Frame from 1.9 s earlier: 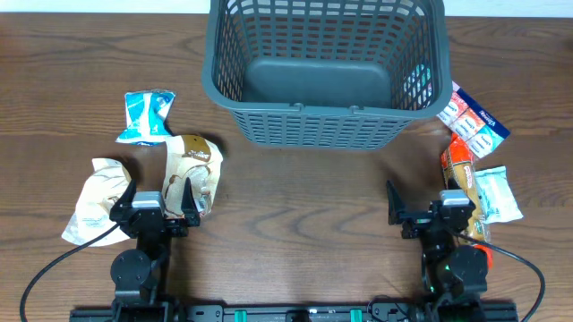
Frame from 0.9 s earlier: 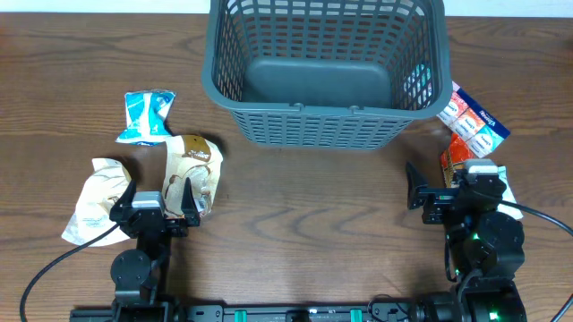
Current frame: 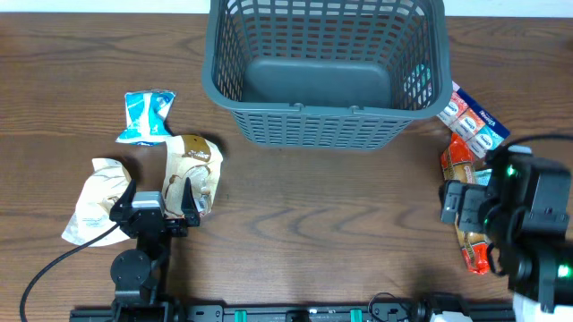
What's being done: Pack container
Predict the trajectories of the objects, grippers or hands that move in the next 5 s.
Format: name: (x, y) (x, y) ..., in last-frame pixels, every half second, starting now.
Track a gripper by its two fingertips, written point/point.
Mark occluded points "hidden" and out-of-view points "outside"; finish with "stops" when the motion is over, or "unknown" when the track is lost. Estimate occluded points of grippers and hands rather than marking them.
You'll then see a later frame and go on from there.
robot's right gripper: (453, 188)/(511, 197) (455, 185)/(511, 187) (460, 179)/(509, 179) (457, 172)/(502, 170) (449, 181)/(490, 179) (437, 194)/(478, 195) (433, 193)/(473, 194) (434, 191)/(472, 191) (443, 198)/(480, 199) (451, 197)/(472, 198) (457, 192)/(462, 192)

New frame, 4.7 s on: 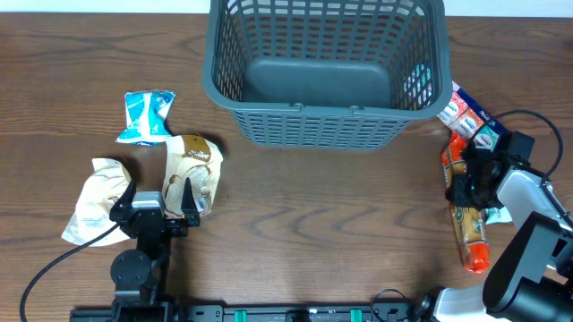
orange spaghetti packet: (466, 202) (462, 198) (494, 152) (510, 99) (472, 68) (406, 48) (351, 37) (340, 67) (331, 91) (328, 100) (328, 100)
robot's right gripper: (457, 195)/(465, 196) (456, 191)/(461, 192) (494, 140)/(499, 141) (518, 72)/(524, 71) (455, 20)/(461, 16) outside (334, 32)/(336, 28) (328, 71)/(329, 67) (321, 90)/(327, 73) (329, 69)/(351, 29) (496, 35)/(569, 11)

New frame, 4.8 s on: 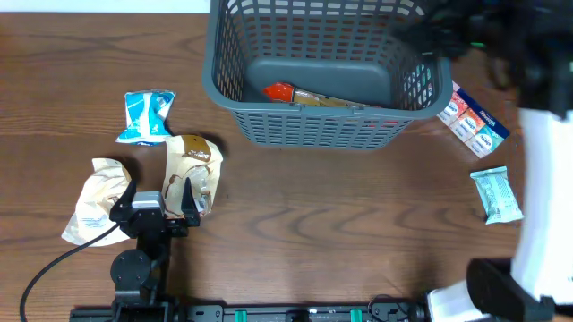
Kleenex tissue multipack: (457, 110) (457, 110) (457, 110) (457, 110) (457, 110) (457, 110) (457, 110) (457, 110) (457, 109) (455, 107) (470, 80)
robot's right gripper: (417, 20)/outside (514, 78)/outside (499, 83)/(551, 75) (484, 85)/(525, 61) (457, 106)/(484, 81) (439, 116)/(461, 93) (447, 118)/(471, 94) (444, 125)/(468, 102) (448, 115)/(456, 107) (446, 114)/(455, 107) (456, 90)/(468, 86)

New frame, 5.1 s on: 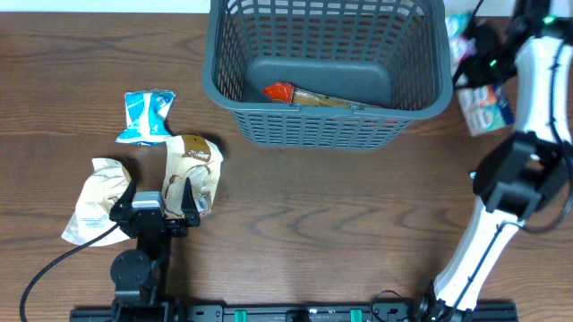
Kleenex tissue multipack: (474, 73) (540, 23) (472, 27) (405, 30) (350, 37) (342, 54) (335, 72) (332, 79) stops
robot's right gripper: (468, 72)/(482, 68) outside outside (342, 42)/(348, 23) (347, 50)/(353, 34) (342, 74)/(348, 52) (338, 72)/(354, 31) (448, 16)/outside (514, 94)/outside (476, 155)/(526, 159) (476, 184)/(534, 188)

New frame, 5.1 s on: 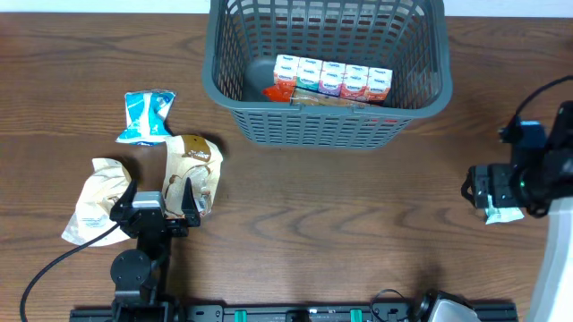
pale teal wipes packet: (497, 194) (497, 194) (497, 194) (497, 194) (497, 194) (497, 194) (489, 198) (488, 196) (499, 138) (463, 38) (376, 23)
robot's right gripper: (474, 188)/(530, 186) (480, 173)/(525, 166) (489, 183)/(531, 177) (478, 197)/(519, 188) (478, 203)/(515, 195) (475, 201)/(507, 194) (482, 196)/(495, 194) (485, 194)/(489, 194) (499, 132)/(503, 130) (474, 11)/(481, 7) (365, 16)/(369, 10)

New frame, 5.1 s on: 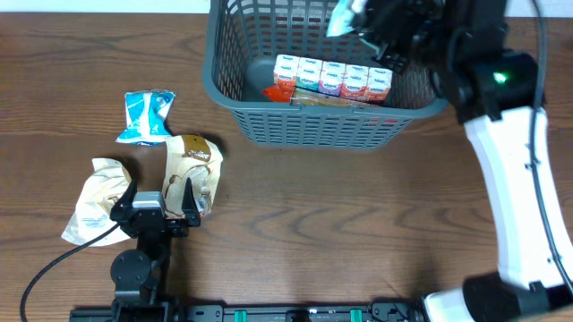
pale teal wipes packet: (357, 24) (347, 43) (343, 74) (336, 94) stops
robot's left gripper: (138, 181)/(187, 180) (139, 180)/(188, 180) (139, 180)/(188, 180) (139, 180)/(188, 180) (138, 181)/(187, 181) (120, 159)/(176, 157) (101, 122)/(163, 120) (98, 121)/(161, 129) (125, 141)/(178, 145) (144, 145)/(190, 148) (155, 175)/(199, 177)
robot's right gripper: (357, 23)/(360, 17) (347, 37)/(349, 32) (339, 79)/(341, 75) (333, 89)/(348, 49) outside (565, 31)/outside (555, 77)/outside (499, 120)/(542, 141) (475, 144)/(516, 164) (467, 141)/(508, 158) (465, 140)/(506, 158)

